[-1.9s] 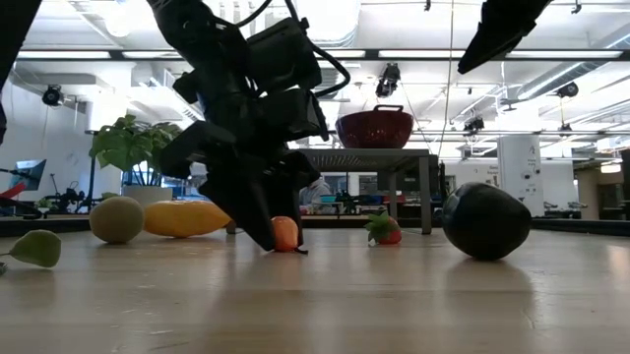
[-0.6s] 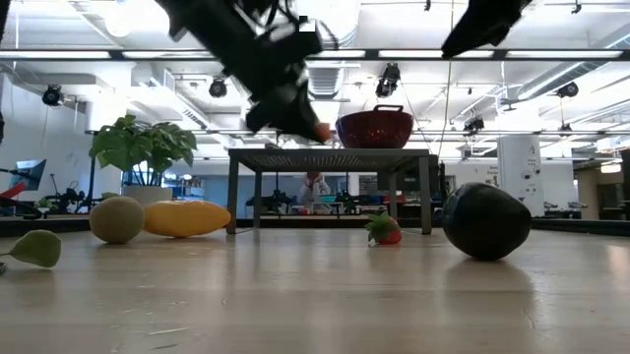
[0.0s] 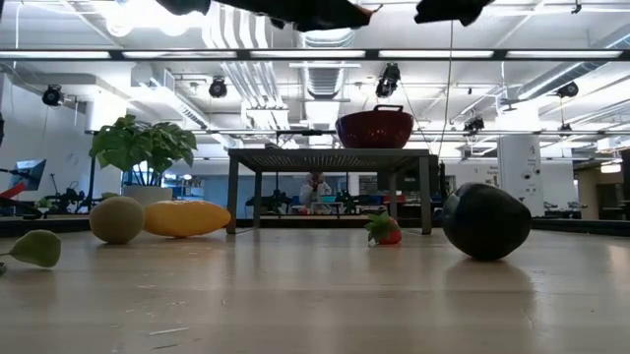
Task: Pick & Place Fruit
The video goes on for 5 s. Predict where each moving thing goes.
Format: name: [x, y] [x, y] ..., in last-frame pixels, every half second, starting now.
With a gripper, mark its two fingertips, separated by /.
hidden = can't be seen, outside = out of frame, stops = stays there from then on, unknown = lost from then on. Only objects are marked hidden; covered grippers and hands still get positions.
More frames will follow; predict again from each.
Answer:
small peach-colored fruit: [361, 16] [368, 15] [374, 14] [377, 13] [377, 13] [377, 14] [383, 29] [389, 52] [386, 82] [381, 104] hidden
robot's left gripper: [354, 18]/[364, 18] [369, 15]/[379, 11] [372, 21]/[382, 16] [373, 15]/[382, 10] [373, 15]/[382, 11] [371, 17]/[386, 8] [363, 11]/[383, 2] outside outside stops
robot's right gripper: [418, 11]/[416, 21] [401, 17]/[399, 23] [396, 3]/[395, 10] [393, 0]/[393, 4] [393, 2]/[393, 2] [393, 2]/[393, 2] [396, 20]/[396, 20] [404, 34]/[404, 34] [392, 75]/[392, 75] [382, 102]/[382, 102] [377, 118]/[377, 118]

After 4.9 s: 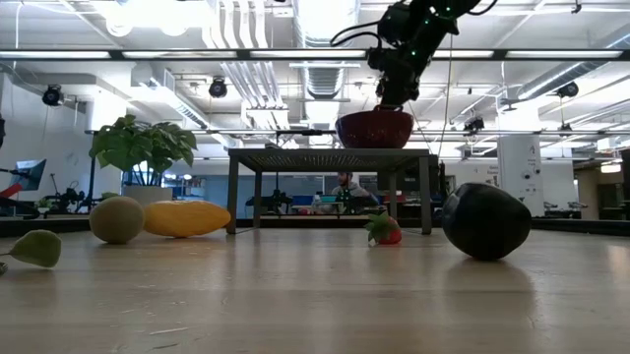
robot's right gripper: [378, 118]/[378, 118] [376, 123]/[376, 123] [376, 124]/[377, 124] [377, 101]/[379, 103] [390, 59]/[390, 65] [417, 50]/[412, 57] [399, 76]/[393, 86] [388, 138]/[377, 140] [381, 191]/[368, 187] [378, 216]/[366, 209] [375, 220]/[364, 212]

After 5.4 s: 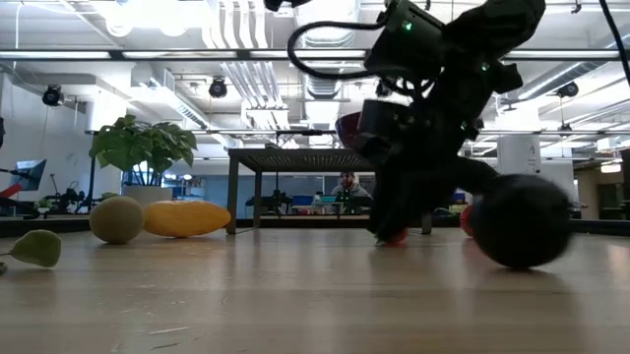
red strawberry: [392, 231] [409, 229] [396, 193] [400, 88] [406, 52] [392, 72] [388, 94] [379, 104] hidden hidden hidden
dark avocado: [521, 221] [583, 222] [528, 220] [455, 225] stops
robot's right gripper: [378, 235]/[371, 230] [374, 234]/[374, 234] [359, 195]/[359, 195] [371, 83]/[371, 83] [382, 44]/[382, 44] [370, 65]/[370, 65] [368, 89]/[368, 90] [359, 102]/[359, 102] [364, 119]/[364, 119] [366, 122]/[366, 122] [367, 122]/[368, 123]

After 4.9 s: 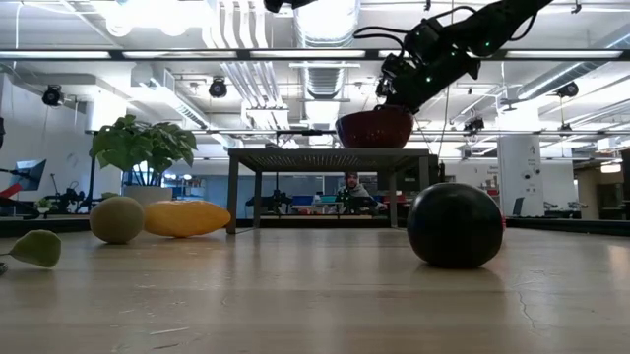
robot's left gripper: outside outside outside outside outside outside [307, 28]/[310, 20] [196, 13]/outside [88, 21]/outside outside outside
robot's right gripper: [367, 124]/[367, 125] [379, 79]/[380, 81] [411, 36]/[415, 41] [438, 55]/[442, 70] [454, 93]/[456, 109] [471, 118]/[472, 135] [477, 128]/[477, 147] [474, 130]/[474, 146] [464, 127]/[468, 140] stops

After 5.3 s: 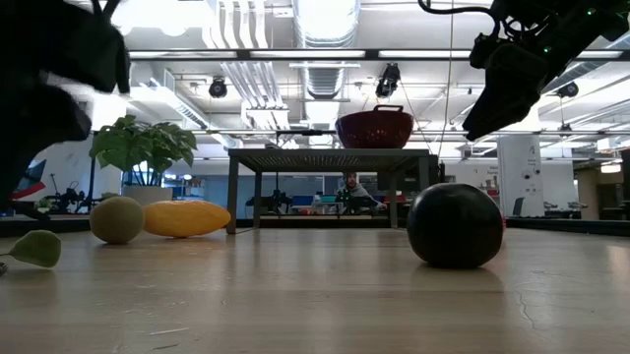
orange with stem and leaf: [6, 248] [21, 238] [23, 234] [14, 236] hidden hidden hidden [297, 64] [360, 20] [376, 0] [390, 0]
robot's left gripper: outside outside outside outside outside [30, 194]/[30, 194] [203, 134]/[203, 134] [339, 85]/[339, 85] [378, 23]/[378, 23] outside outside
robot's right gripper: [464, 128]/[467, 140] [464, 128]/[467, 140] [463, 129]/[467, 140] [464, 130]/[468, 141] [464, 130]/[468, 141] [464, 130]/[468, 141] [464, 129]/[468, 141] [439, 74]/[432, 95] [427, 11]/[416, 42] outside/[413, 4] outside

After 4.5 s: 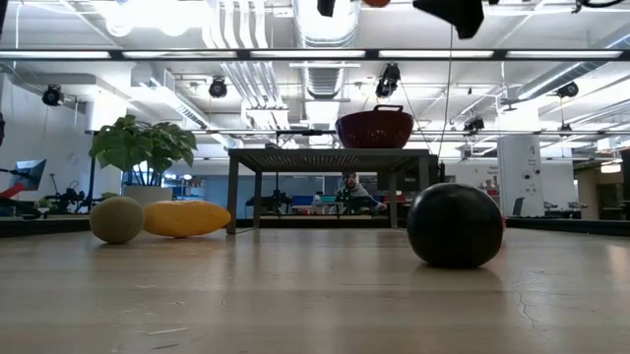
orange with stem and leaf: [376, 0] [390, 0] [390, 0] [389, 0] [390, 0] [395, 0] [396, 21] [393, 64] [389, 95] [388, 111] hidden
robot's right gripper: outside/[413, 4] outside outside outside outside outside [408, 3]/[408, 3] [402, 44]/[402, 44] [388, 67]/[388, 67] [387, 88]/[387, 88] [382, 102]/[382, 102]

